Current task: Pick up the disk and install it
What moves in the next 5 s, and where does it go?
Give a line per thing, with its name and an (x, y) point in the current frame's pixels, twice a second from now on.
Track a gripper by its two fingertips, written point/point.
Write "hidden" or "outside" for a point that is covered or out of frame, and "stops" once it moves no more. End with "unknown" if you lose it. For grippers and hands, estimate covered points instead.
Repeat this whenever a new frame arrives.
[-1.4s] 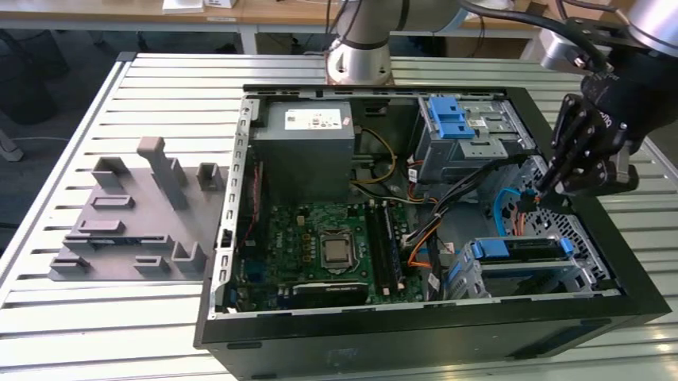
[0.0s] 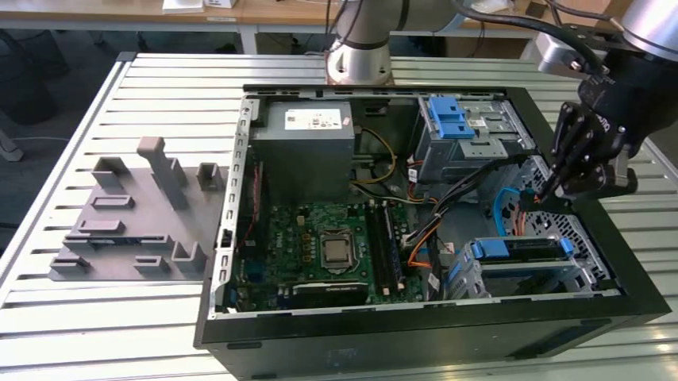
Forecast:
power cable with black connector: (541, 206) (541, 208) (541, 210) (541, 211) (540, 213) (540, 215) (540, 216) stops
gripper: (551, 198)/(552, 202) (551, 200)/(552, 204) (551, 205)/(553, 209) (552, 208)/(554, 213) (553, 209)/(556, 213) (552, 211)/(554, 216) (551, 213)/(553, 218) (552, 215)/(554, 220) (553, 220)/(555, 225) stops

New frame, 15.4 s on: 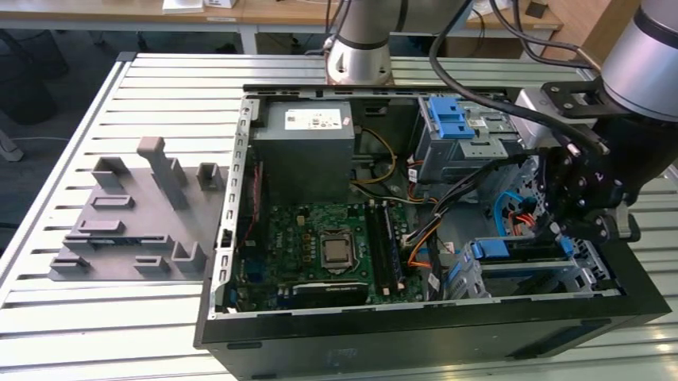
gripper: (548, 231)/(548, 232) (549, 230)/(549, 230) (550, 229)/(550, 229) (550, 229)/(550, 229) (550, 229)/(550, 229) (550, 229)/(550, 229) (544, 229)/(545, 229) (546, 225)/(546, 226) (543, 223)/(543, 223) stops

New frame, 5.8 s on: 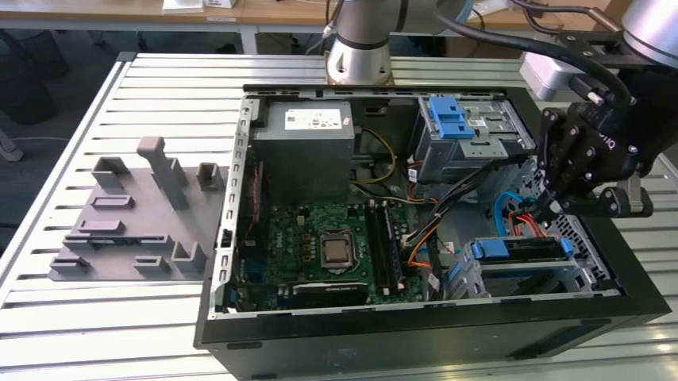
gripper: (544, 213)/(544, 214) (544, 212)/(544, 213) (544, 208)/(544, 209) (541, 203)/(541, 203) (538, 198)/(538, 199) (534, 194)/(537, 199) (531, 193)/(537, 204) (529, 194)/(535, 205) (527, 197)/(533, 207) (526, 199)/(531, 209) (526, 202)/(529, 207)

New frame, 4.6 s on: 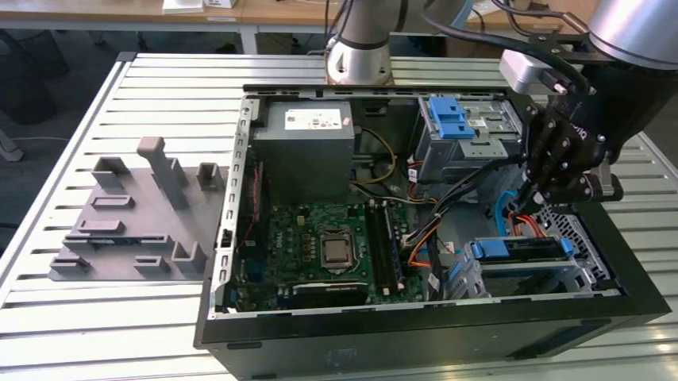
gripper: (526, 200)/(531, 209) (526, 202)/(528, 206) (526, 204)/(528, 208) (528, 206)/(530, 211) (526, 208)/(528, 213) (524, 211)/(526, 215) (524, 215)/(527, 220) (525, 220)/(527, 225) (526, 225)/(529, 230) (527, 229)/(530, 233) (528, 231)/(530, 236)

